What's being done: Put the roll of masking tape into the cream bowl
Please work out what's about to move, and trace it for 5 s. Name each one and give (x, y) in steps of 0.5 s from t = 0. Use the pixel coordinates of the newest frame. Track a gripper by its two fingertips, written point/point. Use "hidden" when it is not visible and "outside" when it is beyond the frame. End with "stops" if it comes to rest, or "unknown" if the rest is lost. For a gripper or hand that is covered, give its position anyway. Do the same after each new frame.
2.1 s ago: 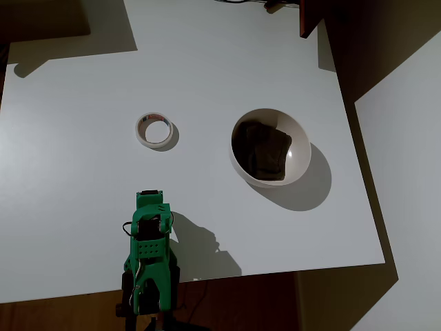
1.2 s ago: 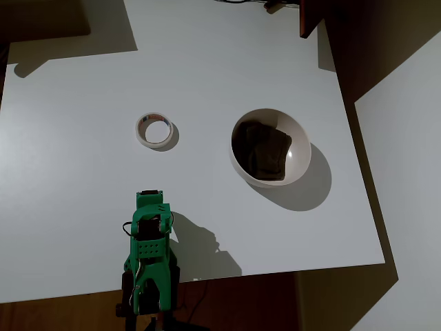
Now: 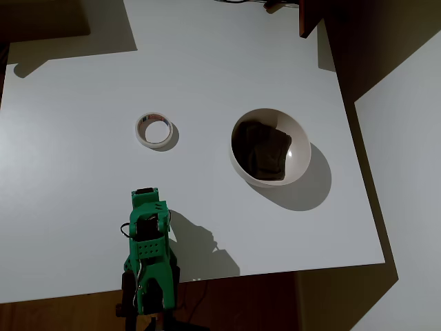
gripper: (147, 193)/(147, 193) (144, 160)/(144, 160) (152, 132)/(153, 130) (152, 135)/(153, 124) (148, 137)/(149, 128) (148, 138)/(149, 131) (146, 140)/(147, 134) (146, 141)/(147, 134) (145, 136)/(147, 129) (146, 131)/(147, 122) (149, 134)/(152, 118)

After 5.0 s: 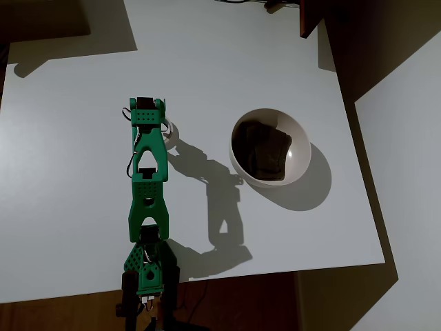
roll of masking tape: (154, 130) (154, 130) (154, 130) (154, 130) (157, 129) (160, 125) (158, 119) (153, 92) (197, 83) (260, 87) (290, 127)
gripper: (149, 134)/(152, 118) (156, 134)/(161, 118) (156, 141)/(160, 125) (156, 148)/(160, 134) (156, 147)/(158, 142) (156, 146)/(156, 144) (154, 134)/(155, 131) (151, 112)/(151, 109) (188, 94)/(189, 91) (253, 106)/(254, 103) (282, 143)/(284, 141)

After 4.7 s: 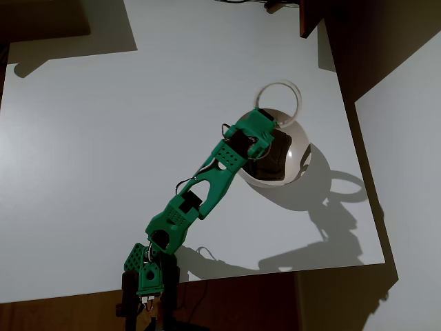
roll of masking tape: (278, 103) (298, 143) (284, 147) (273, 147) (266, 148) stops
gripper: (267, 119)/(269, 117) (288, 156)/(290, 154) (275, 160)/(276, 158) (264, 152)/(270, 145) (270, 150)/(273, 147) (266, 130)/(266, 130) (214, 110)/(214, 110) (155, 111)/(155, 111) (144, 121)/(144, 121) (146, 156)/(146, 156) (148, 167)/(148, 167)

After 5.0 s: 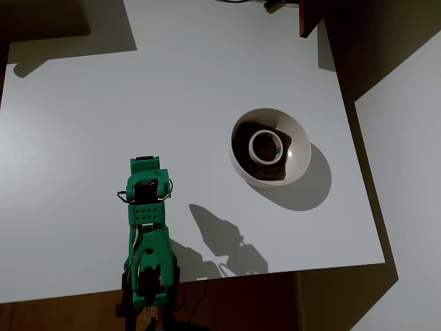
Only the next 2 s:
gripper: (148, 167)/(148, 167) (150, 181)/(150, 181) (150, 195)/(150, 195) stops

